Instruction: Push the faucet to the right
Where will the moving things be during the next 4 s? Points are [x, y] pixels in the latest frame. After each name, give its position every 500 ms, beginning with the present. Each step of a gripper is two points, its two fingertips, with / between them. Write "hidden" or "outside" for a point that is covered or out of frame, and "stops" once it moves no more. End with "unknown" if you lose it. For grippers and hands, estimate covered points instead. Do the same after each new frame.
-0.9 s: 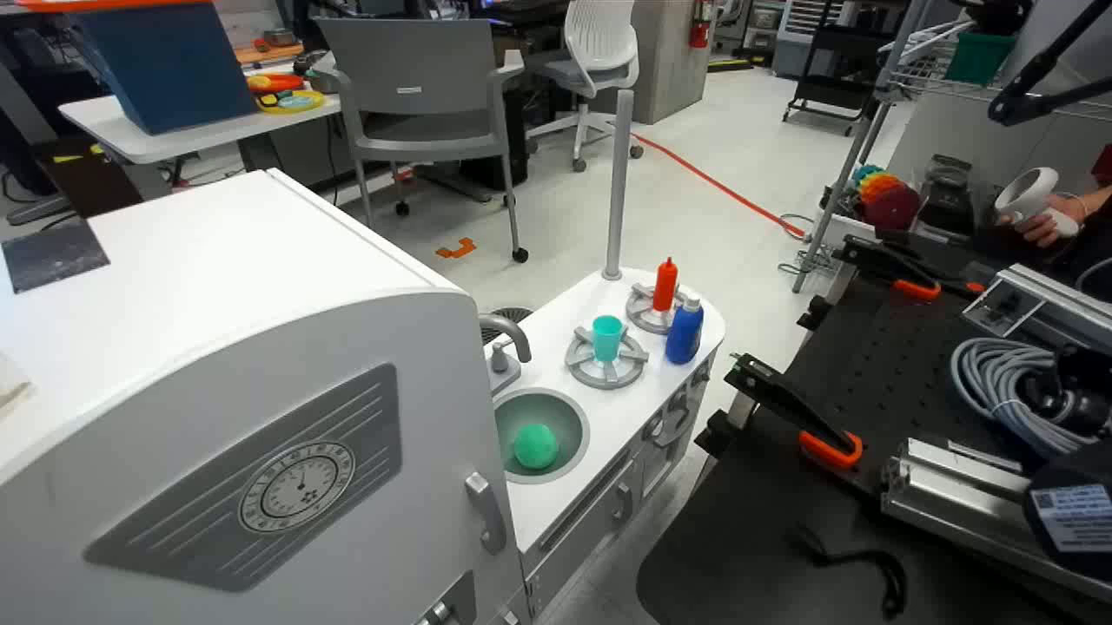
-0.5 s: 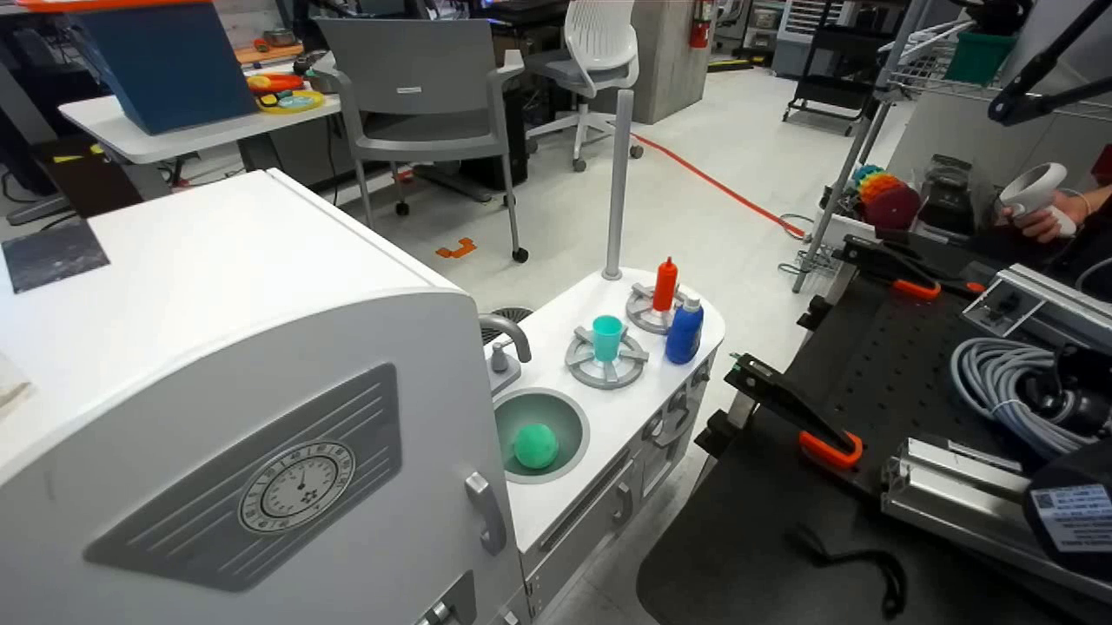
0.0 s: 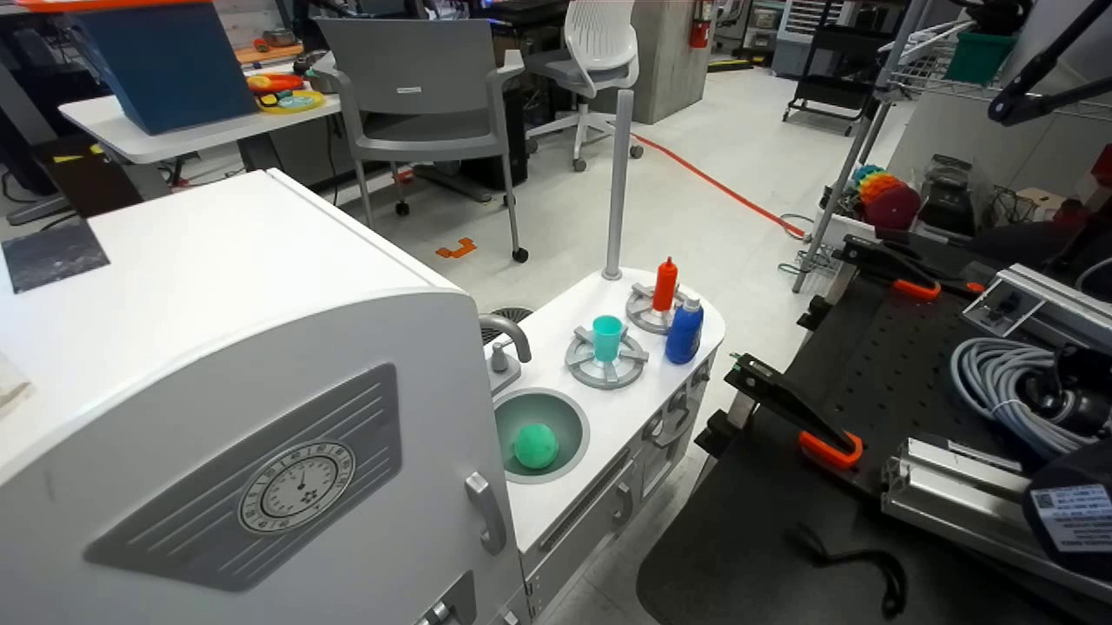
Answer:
gripper: outside outside [902, 14]/[818, 32] [730, 132]/[663, 167] [634, 234]/[584, 269] [565, 305]/[525, 346] [536, 315]/[501, 358] [540, 297]/[507, 337] [552, 285]/[519, 323]

